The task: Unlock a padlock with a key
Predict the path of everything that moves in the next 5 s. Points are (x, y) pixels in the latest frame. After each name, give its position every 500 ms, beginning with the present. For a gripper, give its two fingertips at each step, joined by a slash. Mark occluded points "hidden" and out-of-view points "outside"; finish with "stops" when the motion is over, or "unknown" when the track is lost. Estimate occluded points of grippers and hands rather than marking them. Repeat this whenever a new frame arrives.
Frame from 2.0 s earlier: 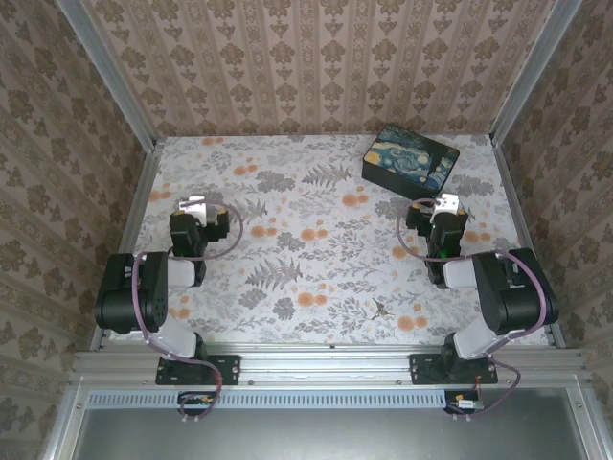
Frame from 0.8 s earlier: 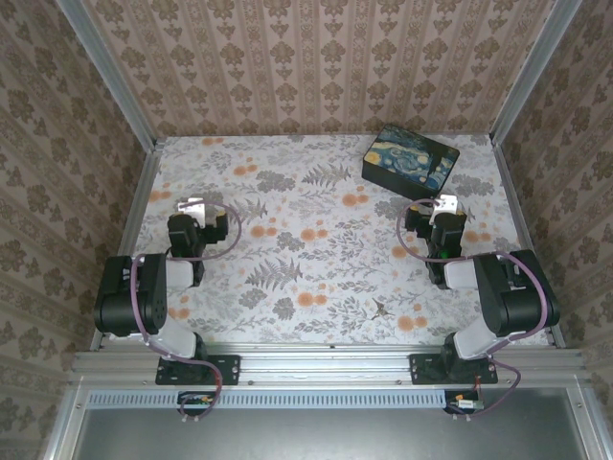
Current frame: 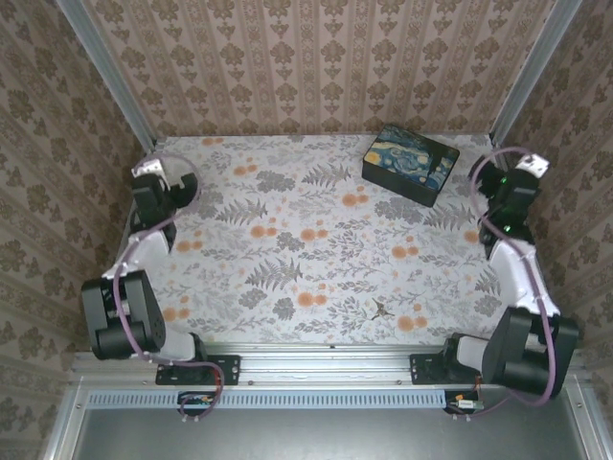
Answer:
Starry Night tin box: (410, 165) (410, 165) (394, 163) (380, 165) (365, 169) (350, 175) (335, 180) (331, 181) (316, 191) (296, 215) (288, 227)
small dark padlock: hidden hidden hidden hidden hidden hidden (362, 195) (360, 195) (347, 202) (329, 226) (323, 239)
robot's left gripper: (159, 188)/(190, 175) (247, 192)/(279, 194) (261, 197)/(293, 201) (266, 195)/(297, 193) (272, 199)/(303, 198) (267, 198)/(298, 197) (262, 178)/(292, 176) (283, 171)/(309, 170) (290, 175)/(314, 176) (260, 213)/(289, 214) (282, 223)/(312, 232)
robot's right gripper: (489, 159)/(521, 178) (454, 166)/(473, 183) (419, 171)/(431, 180) (368, 190)/(387, 195) (403, 155)/(426, 162) (377, 180)/(394, 181) (362, 192)/(383, 194) (354, 166)/(374, 171) (339, 175)/(352, 177) (311, 220)/(327, 220) (375, 206)/(390, 210)

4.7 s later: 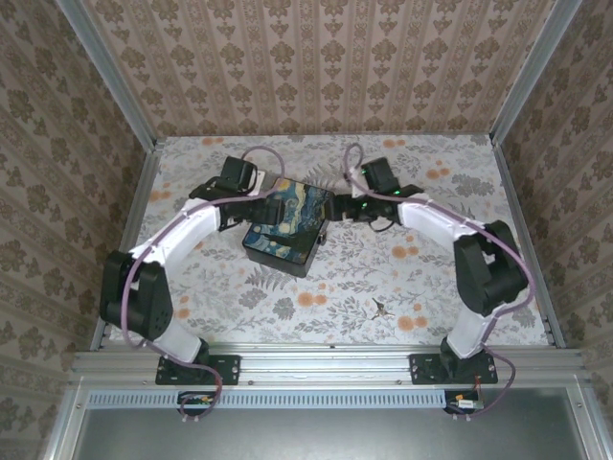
small metal keys on a ring: (381, 310) (381, 310) (381, 310) (381, 310) (379, 308) (378, 303) (378, 303) hidden (359, 287) (356, 281) (350, 271)
robot's left gripper: (249, 209)/(280, 211) (303, 260)/(333, 273) (285, 266)/(316, 273) (281, 267)/(312, 273) (279, 264)/(310, 271) (279, 264)/(309, 271) (279, 264)/(309, 271) (291, 270)/(314, 277) (317, 277)/(336, 277) (328, 277)/(338, 281) (344, 288)/(350, 292)
robot's right gripper: (326, 210)/(346, 210) (388, 264)/(402, 268) (381, 304)/(395, 309) (372, 306)/(388, 311) (371, 305)/(380, 309) (369, 294)/(382, 298) (372, 300)/(382, 302) (378, 298)/(378, 298) (369, 288)/(369, 288) (352, 273)/(352, 273) (349, 266)/(349, 266)

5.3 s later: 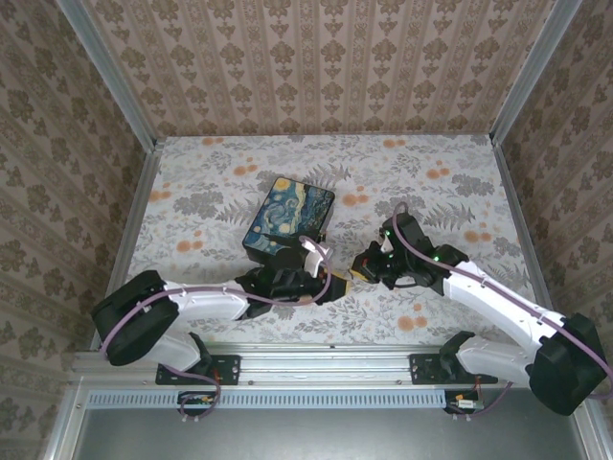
small metal keys on a ring: (350, 273) (349, 272) (349, 271) (349, 271) (346, 274) (341, 279) (336, 281) (334, 280) (334, 277) (336, 269) (339, 261)
robot's left gripper: (345, 279)/(352, 283) (346, 277)/(353, 280) (350, 277)/(356, 279) (354, 276)/(356, 277) (352, 290)/(352, 290) (350, 300)/(351, 300) (342, 293)/(342, 293) (340, 293)/(340, 293) (339, 291)/(339, 291) (334, 282)/(335, 284) (327, 270)/(333, 272)
robot's right gripper: (351, 267)/(351, 267) (351, 264)/(351, 264) (349, 264)/(349, 264) (348, 265)/(348, 265) (356, 259)/(361, 266) (351, 261)/(356, 263) (341, 266)/(344, 265) (336, 275)/(339, 274) (334, 276)/(335, 275) (338, 268)/(338, 268) (344, 254)/(344, 254)

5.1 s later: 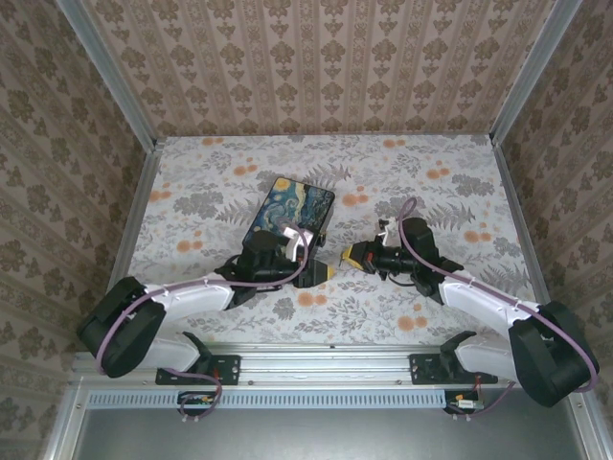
small metal keys on a ring: (340, 260) (336, 258) (333, 257) (330, 257) (337, 261) hidden (347, 236) (348, 237) (348, 236) (350, 236) (354, 236)
robot's left gripper: (329, 270)/(335, 270) (329, 262)/(336, 262) (331, 264)/(336, 263) (331, 261)/(331, 261) (334, 267)/(334, 267) (334, 243)/(334, 243) (338, 241)/(338, 241) (342, 237)/(342, 237) (343, 237)/(343, 237) (342, 237)/(342, 239) (320, 229)/(333, 245)
robot's right gripper: (344, 253)/(344, 253) (341, 250)/(341, 250) (335, 251)/(335, 251) (334, 249)/(334, 249) (347, 247)/(352, 254) (360, 234)/(366, 244) (354, 230)/(357, 237) (352, 228)/(354, 234) (352, 231)/(353, 233) (352, 232)/(352, 232) (360, 231)/(360, 231)

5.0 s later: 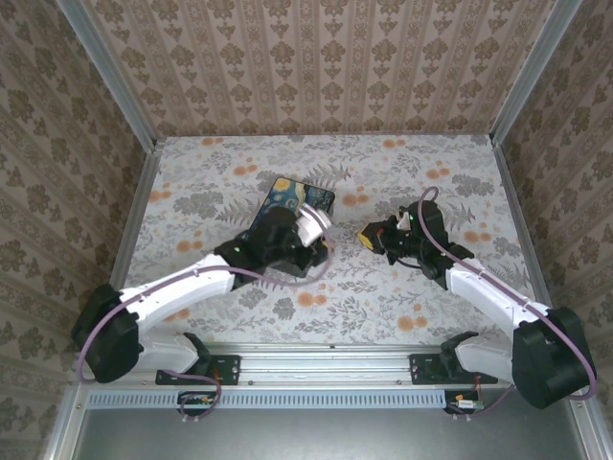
small metal keys on a ring: (354, 236) (348, 227) (340, 225) (333, 227) (329, 226) (328, 226) (332, 233) stops
robot's left gripper: (320, 229)/(333, 244) (327, 231)/(338, 225) (325, 234)/(333, 224) (325, 231)/(331, 223) (322, 231)/(327, 224) (324, 228)/(325, 227) (321, 228)/(321, 228) (332, 239)/(332, 239) (331, 239)/(331, 239) (331, 235)/(331, 235) (331, 234)/(331, 234)
robot's right gripper: (360, 231)/(360, 231) (355, 224)/(355, 224) (347, 223)/(347, 223) (339, 227)/(339, 227) (333, 225)/(333, 225) (332, 224)/(332, 224) (338, 220)/(341, 228) (338, 226)/(343, 229) (336, 234)/(339, 234) stops

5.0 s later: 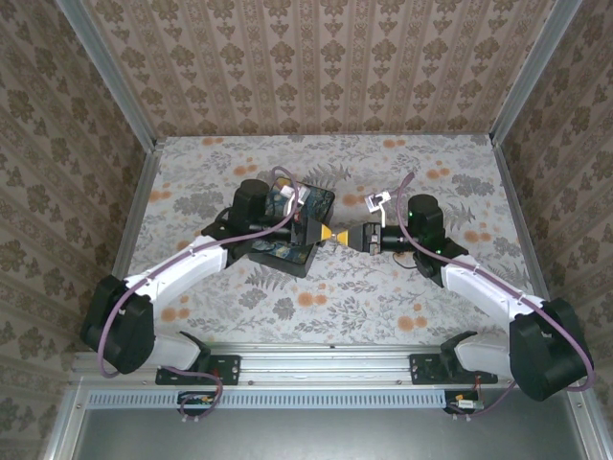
small metal keys on a ring: (334, 237) (335, 236) (336, 236) (339, 236) (346, 238) (375, 233) (402, 235) (406, 236) (410, 237) (411, 237) (402, 240)
robot's left gripper: (331, 234)/(331, 234) (331, 232)/(331, 232) (333, 233)/(333, 233) (333, 232)/(333, 232) (315, 236)/(323, 232) (322, 225)/(332, 240) (341, 230)/(337, 250) (340, 237)/(333, 256) (330, 235)/(322, 255) (329, 240)/(325, 249) (335, 223)/(333, 234)
robot's right gripper: (338, 235)/(339, 235) (339, 235)/(339, 235) (340, 235)/(340, 235) (341, 235)/(341, 235) (351, 237)/(351, 237) (379, 233)/(379, 233) (407, 234)/(407, 234) (418, 236)/(418, 236) (416, 236)/(416, 236) (415, 236)/(415, 236) (406, 238)/(406, 238)

